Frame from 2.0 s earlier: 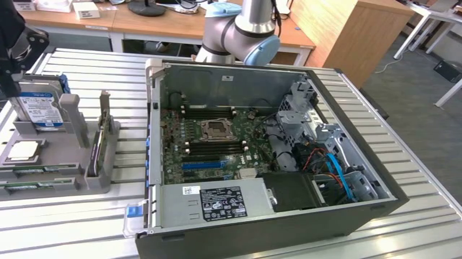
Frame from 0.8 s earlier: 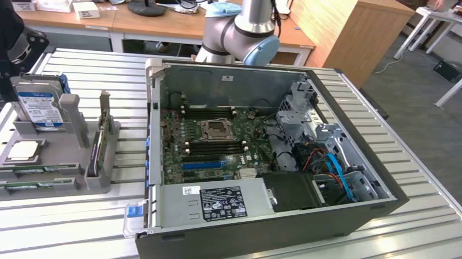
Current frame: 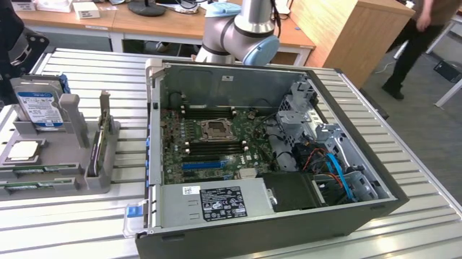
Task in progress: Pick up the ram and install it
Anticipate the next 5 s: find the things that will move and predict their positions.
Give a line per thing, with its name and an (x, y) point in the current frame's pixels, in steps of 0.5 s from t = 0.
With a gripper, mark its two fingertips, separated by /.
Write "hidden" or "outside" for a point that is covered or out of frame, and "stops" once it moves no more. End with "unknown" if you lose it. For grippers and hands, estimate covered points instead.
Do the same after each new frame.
black robot gripper: (11, 105)/(15, 102) (11, 106)/(16, 104) (13, 107)/(17, 104) (15, 107)/(19, 105) (17, 108)/(22, 105) (20, 108)/(24, 105) (22, 108)/(26, 105) (23, 108)/(27, 105) (24, 108)/(29, 105) stops

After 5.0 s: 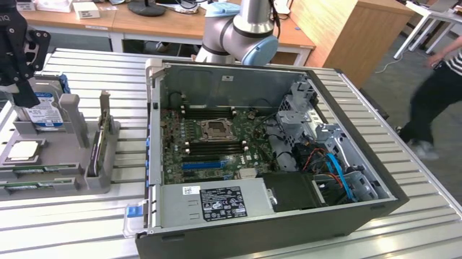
black robot gripper: (27, 107)/(32, 104) (27, 108)/(31, 105) (27, 109)/(31, 106) (27, 112)/(31, 109) (27, 112)/(31, 109) (27, 111)/(31, 108) (25, 105)/(29, 103) (22, 99)/(27, 96) stops

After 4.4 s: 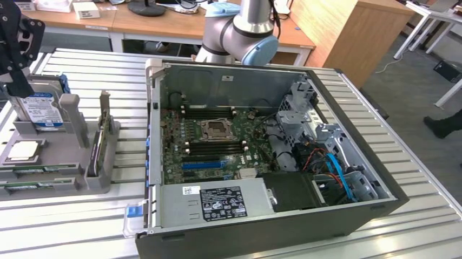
black robot gripper: (22, 97)/(26, 94) (24, 96)/(28, 93) (25, 95)/(29, 92) (27, 94)/(31, 91) (29, 93)/(33, 90) (27, 92)/(31, 89) (24, 91)/(28, 88) (21, 89)/(25, 87) (20, 87)/(23, 85) (19, 85)/(23, 82) (19, 83)/(22, 80)

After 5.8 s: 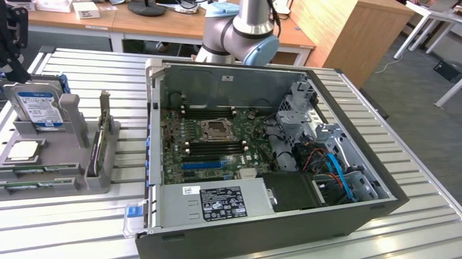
black robot gripper: (18, 83)/(22, 80) (17, 83)/(20, 80) (16, 82)/(19, 79) (14, 82)/(18, 79) (12, 82)/(16, 79) (12, 83)/(15, 80) (10, 84)/(14, 81) (9, 84)/(12, 81) stops

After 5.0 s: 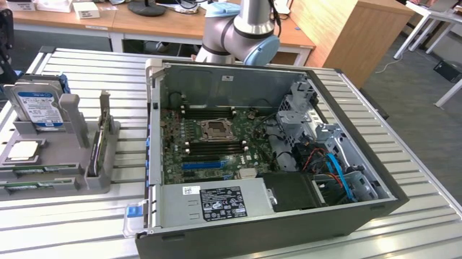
black robot gripper: (6, 84)/(9, 81) (5, 84)/(8, 82) (4, 85)/(8, 82) (4, 86)/(7, 83) (3, 87)/(7, 85) (2, 89)/(6, 86) (1, 91)/(4, 89) (1, 92)/(4, 89) (1, 93)/(5, 90) (2, 95)/(6, 92) (4, 98)/(7, 95)

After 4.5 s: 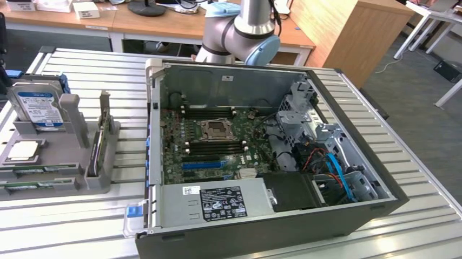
black robot gripper: (2, 95)/(6, 92) (4, 98)/(7, 95) (5, 100)/(8, 97) (5, 101)/(9, 99) (3, 105)/(7, 102) (1, 109)/(4, 105) (0, 112)/(4, 109) (0, 116)/(4, 112) (0, 119)/(4, 115) (1, 122)/(5, 119) (1, 125)/(6, 121)

